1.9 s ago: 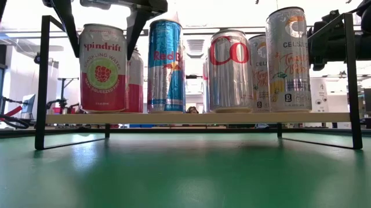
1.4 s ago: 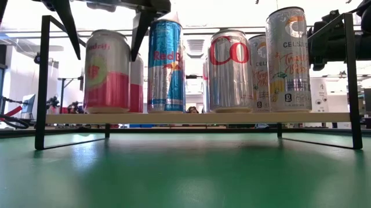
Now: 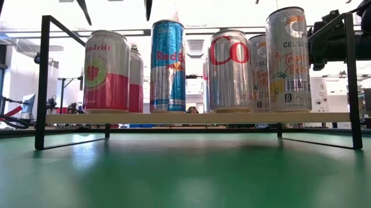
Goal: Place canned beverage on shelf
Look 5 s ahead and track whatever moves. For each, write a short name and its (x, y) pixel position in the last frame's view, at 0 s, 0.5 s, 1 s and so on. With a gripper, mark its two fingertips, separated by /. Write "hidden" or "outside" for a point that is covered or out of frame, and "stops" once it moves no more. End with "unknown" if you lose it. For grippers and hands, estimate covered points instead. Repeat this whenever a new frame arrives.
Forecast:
robot's left gripper: (95, 26)/(147, 24) (105, 15)/(140, 1) (88, 30)/(105, 13) (101, 32)/(104, 13) (96, 48)/(97, 30) (95, 49)/(93, 32) (94, 56)/(91, 40) (94, 54)/(91, 41) (94, 54)/(92, 43) stops

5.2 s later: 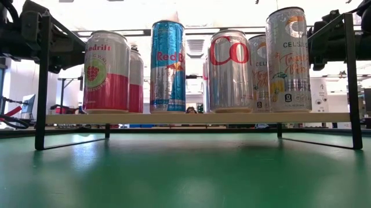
robot's left gripper: (94, 56)/(93, 46) (92, 51)/(90, 37) (90, 46)/(88, 30) (90, 46)/(88, 30) (90, 47)/(88, 32) (91, 49)/(89, 35) stops

